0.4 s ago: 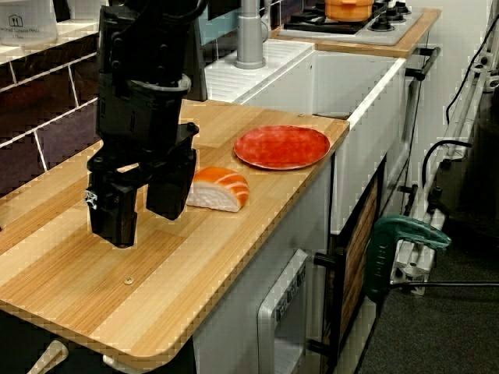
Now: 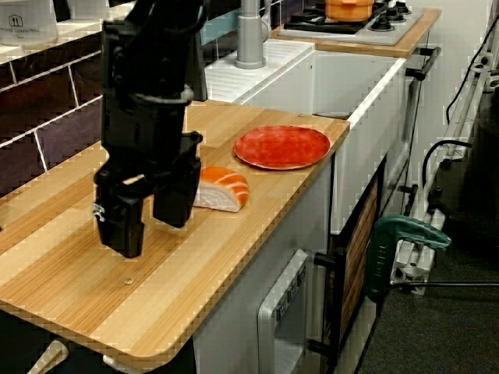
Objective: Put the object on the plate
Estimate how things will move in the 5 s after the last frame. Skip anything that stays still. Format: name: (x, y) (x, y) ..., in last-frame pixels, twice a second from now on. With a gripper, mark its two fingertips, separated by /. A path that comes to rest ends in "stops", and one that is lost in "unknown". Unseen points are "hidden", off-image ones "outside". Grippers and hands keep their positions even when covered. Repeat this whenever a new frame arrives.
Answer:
salmon sushi toy: (217, 189) (217, 189) (217, 189) (215, 190) (213, 190) (212, 191) (214, 189) (221, 185) (241, 134) (264, 85) (288, 97)
black robot gripper: (123, 250)/(169, 222) (159, 222)/(197, 196) (195, 193)/(225, 171) (207, 182)/(234, 161) (204, 184)/(230, 161) (202, 187)/(227, 163) (204, 199)/(227, 174) (211, 201)/(234, 175) (230, 149)/(255, 125) (251, 100)/(279, 79) (277, 110)/(300, 91)

